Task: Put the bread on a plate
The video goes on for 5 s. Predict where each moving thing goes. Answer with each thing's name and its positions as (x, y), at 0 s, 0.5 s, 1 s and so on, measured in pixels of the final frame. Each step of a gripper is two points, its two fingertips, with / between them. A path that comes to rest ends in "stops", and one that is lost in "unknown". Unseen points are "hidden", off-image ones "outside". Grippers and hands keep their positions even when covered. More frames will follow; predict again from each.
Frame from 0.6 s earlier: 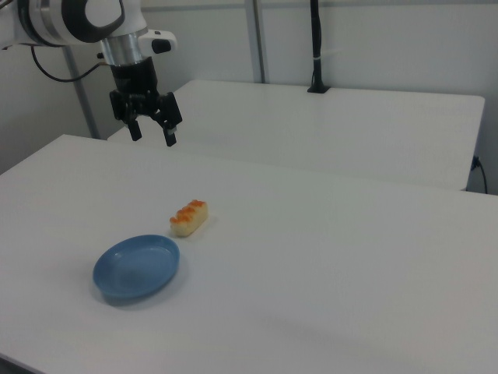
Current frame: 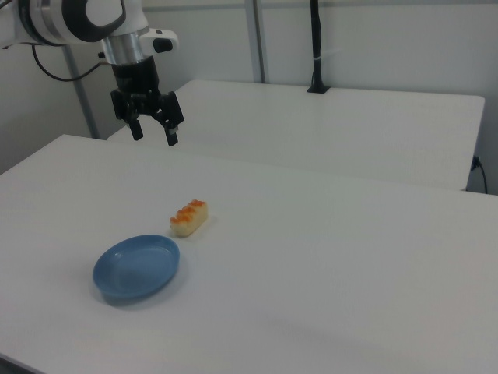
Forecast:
toasted bread roll: (189, 218) (189, 218) (189, 218) (188, 218) (186, 218) (177, 218) (161, 219) (152, 229) (145, 242) (138, 255) (136, 259)
gripper: (174, 144)/(143, 140) (179, 151)/(148, 146) (193, 174)/(163, 168) (199, 205)/(172, 200) (203, 221)/(177, 216) (195, 220)/(182, 217) (175, 218)/(162, 215) (149, 256)/(135, 253) (150, 260)/(131, 256) (155, 245)/(126, 238) (153, 176)/(123, 170)

